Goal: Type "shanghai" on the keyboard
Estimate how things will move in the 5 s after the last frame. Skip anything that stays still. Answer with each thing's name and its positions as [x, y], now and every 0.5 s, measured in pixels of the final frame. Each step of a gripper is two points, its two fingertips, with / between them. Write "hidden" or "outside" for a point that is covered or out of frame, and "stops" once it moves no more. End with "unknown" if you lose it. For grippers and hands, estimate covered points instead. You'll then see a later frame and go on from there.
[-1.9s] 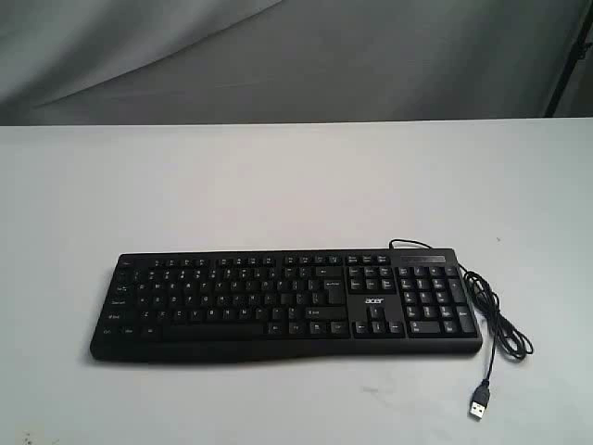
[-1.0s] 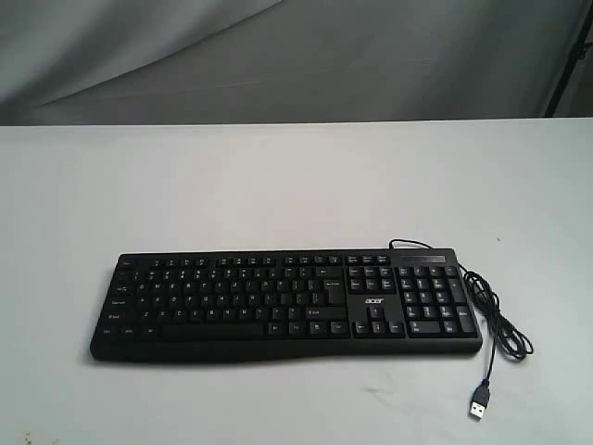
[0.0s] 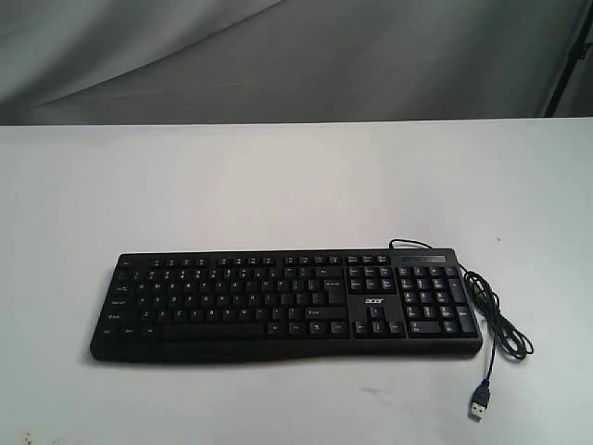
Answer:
robot's right gripper: [579, 4]/[579, 4] [273, 156]/[273, 156] [143, 257]/[143, 257] [141, 292]/[141, 292] [150, 293]/[150, 293] [152, 298]/[152, 298] [171, 279]/[171, 279] [218, 285]/[218, 285] [215, 293]/[215, 293] [216, 298]/[216, 298] [131, 284]/[131, 284]

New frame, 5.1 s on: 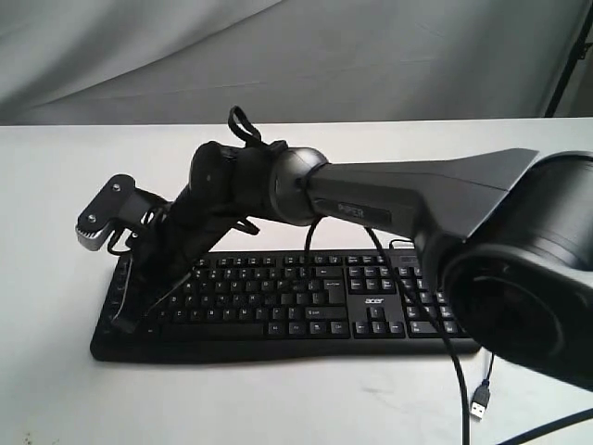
robot's right gripper: [131, 291]/[131, 291] [132, 294]/[132, 294] [134, 298]/[134, 298] [134, 294]/[134, 294] [191, 288]/[191, 288] [215, 296]/[215, 296] [219, 305]/[219, 305] [219, 304]/[219, 304] [201, 295]/[201, 295] [200, 298]/[200, 298] [203, 291]/[203, 291]

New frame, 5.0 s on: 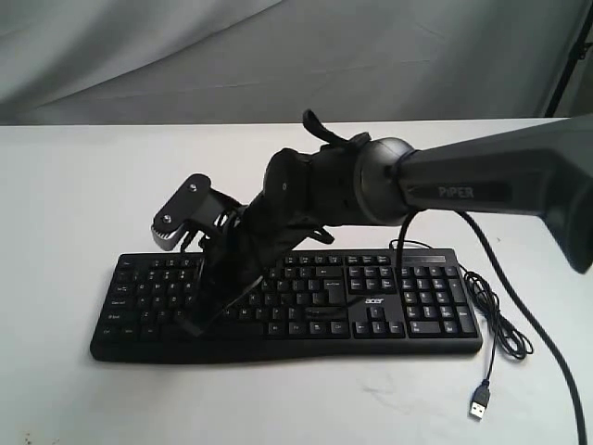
robot's right gripper: [203, 291]/[203, 291] [215, 290]/[215, 290] [216, 293]/[216, 293] [214, 293]/[214, 293] [133, 287]/[133, 287] [128, 291]/[128, 291] [134, 300]/[134, 300] [136, 300]/[136, 300] [203, 265]/[203, 265] [243, 276]/[243, 276] [245, 283]/[245, 283]

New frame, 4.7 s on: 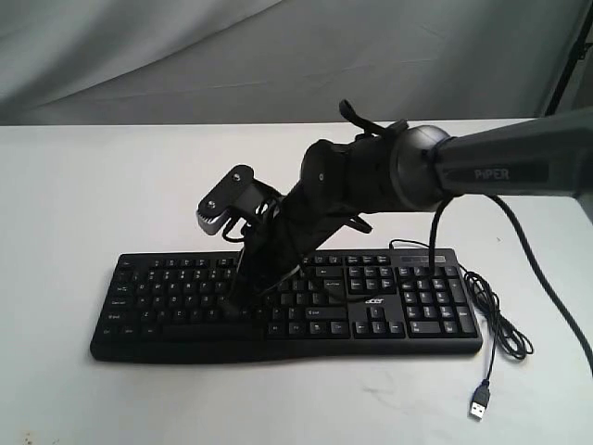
robot's right gripper: [244, 279]/[244, 279] [244, 285]/[244, 285] [238, 239]/[238, 239] [251, 69]/[251, 69] outside outside outside outside outside outside outside

